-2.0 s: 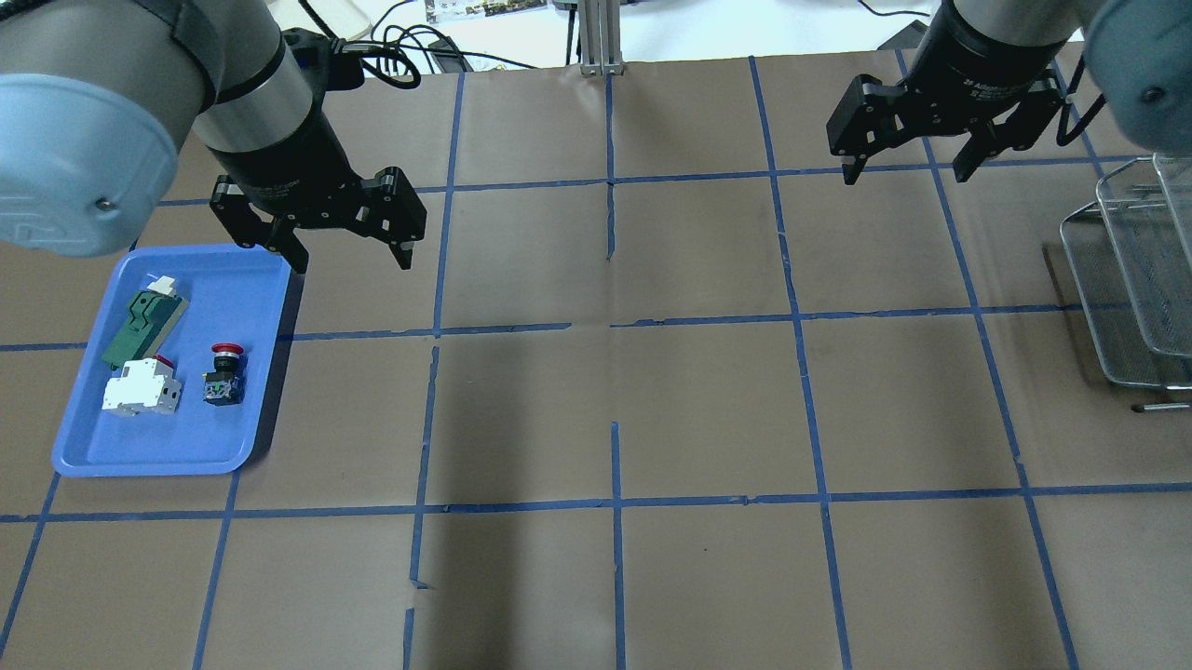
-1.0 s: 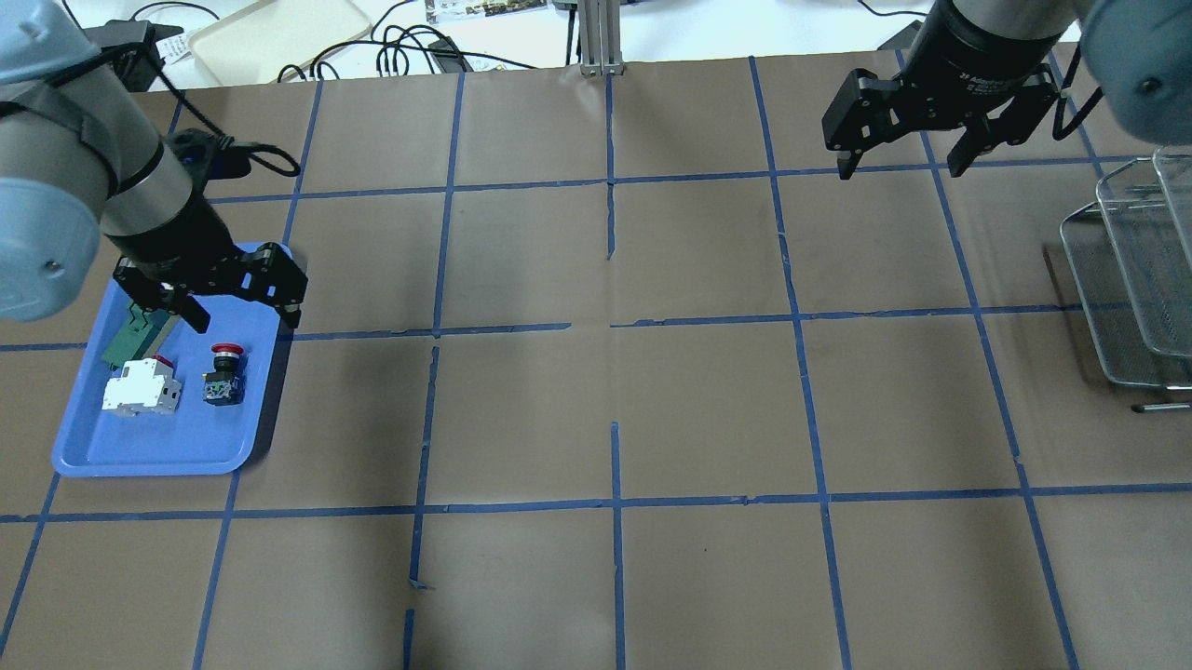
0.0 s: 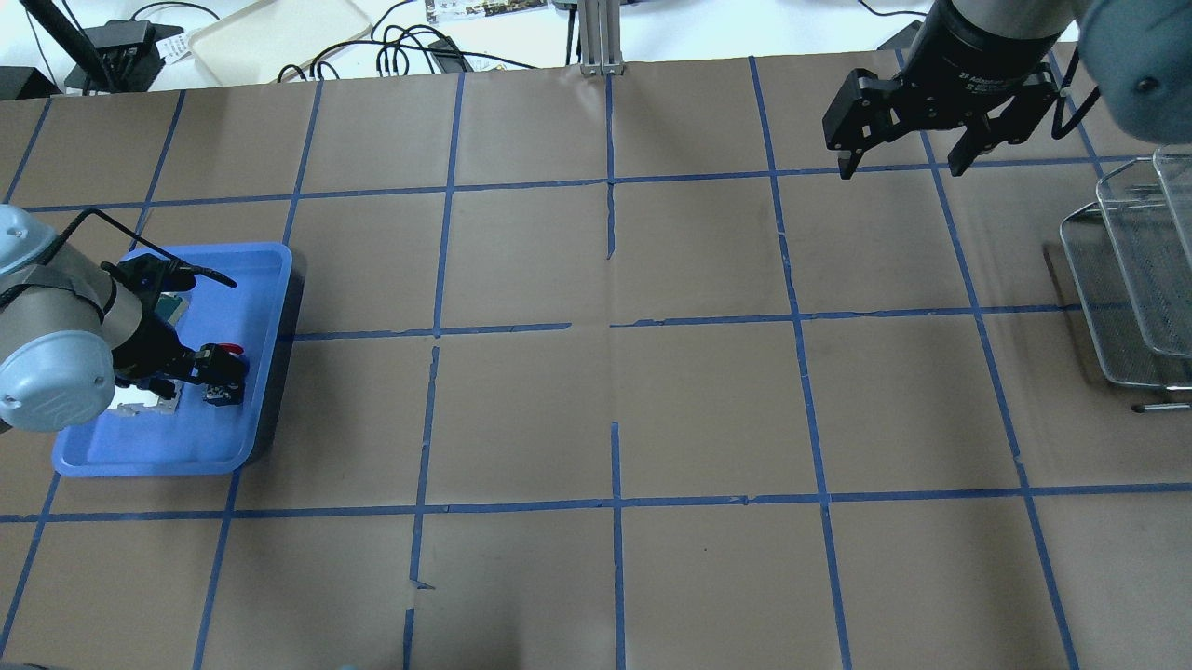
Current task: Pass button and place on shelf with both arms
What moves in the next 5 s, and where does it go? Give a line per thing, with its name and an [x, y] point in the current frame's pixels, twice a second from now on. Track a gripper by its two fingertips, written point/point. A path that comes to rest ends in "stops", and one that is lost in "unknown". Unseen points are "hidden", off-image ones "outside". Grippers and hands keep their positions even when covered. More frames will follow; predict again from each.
red-capped push button: [223, 374] [223, 374] [221, 371] [212, 358] [253, 321] [307, 278] [377, 254] [465, 250] [551, 248] [607, 253] [637, 261]
robot's left gripper: [174, 392]/[239, 391] [186, 393]/[246, 392] [191, 395]/[243, 394] [200, 388]/[227, 389] [164, 322]/[188, 333] [242, 271]/[255, 294] [354, 258]/[357, 286] [436, 260]/[438, 289] [535, 252]/[535, 283] [589, 260]/[589, 292] [616, 267]/[616, 301]
robot's right gripper: [850, 170]/[951, 168] [850, 170]/[952, 168] [851, 168]/[952, 166] [854, 162]/[957, 160] [854, 159]/[957, 159] [846, 159]/[948, 157] [916, 157]/[1011, 150] [922, 198]/[1000, 200] [814, 216]/[876, 224] [751, 210]/[805, 190] [718, 250]/[757, 204]

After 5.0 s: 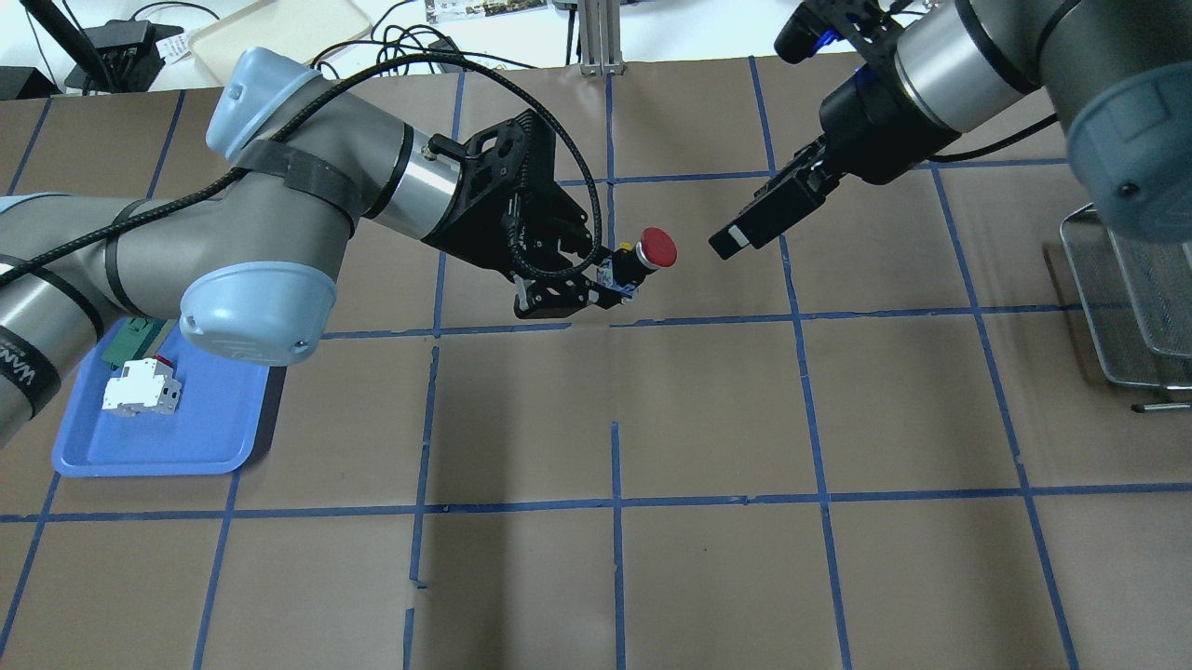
red-capped push button: [637, 261] [641, 260] [646, 255] [650, 255] [650, 255] [648, 255] [649, 258] [665, 255] [879, 230] [1078, 225] hidden
robot's left gripper: [615, 267]/[616, 301] [619, 267]/[619, 301] [625, 259]/[625, 293] [627, 261]/[627, 296] [627, 261]/[627, 296] [627, 262]/[627, 297] [624, 262]/[625, 299] [592, 237]/[597, 314] [510, 232]/[531, 300] [416, 213]/[455, 275] [344, 203]/[403, 257]
robot's right gripper: [719, 248]/[761, 205] [697, 281]/[714, 207] [694, 291]/[695, 208] [678, 292]/[681, 208] [666, 290]/[674, 209] [653, 279]/[659, 228] [650, 276]/[655, 240] [674, 268]/[679, 232] [888, 241]/[893, 207] [1143, 225]/[1146, 192] outside

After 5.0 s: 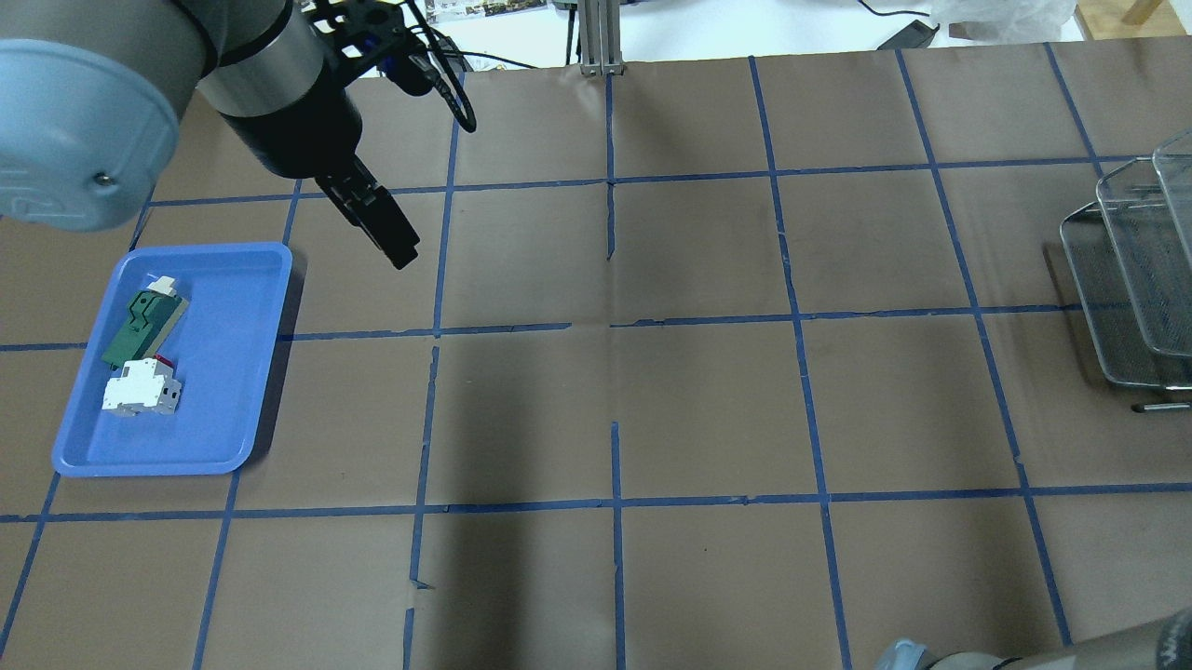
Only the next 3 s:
robot's left gripper: [350, 202]/[406, 259] [305, 210]/[394, 230] [298, 215]/[395, 207] stops
robot's right gripper: outside outside outside outside [1046, 147]/[1111, 95] [829, 188]/[925, 167] [828, 169]/[933, 177]

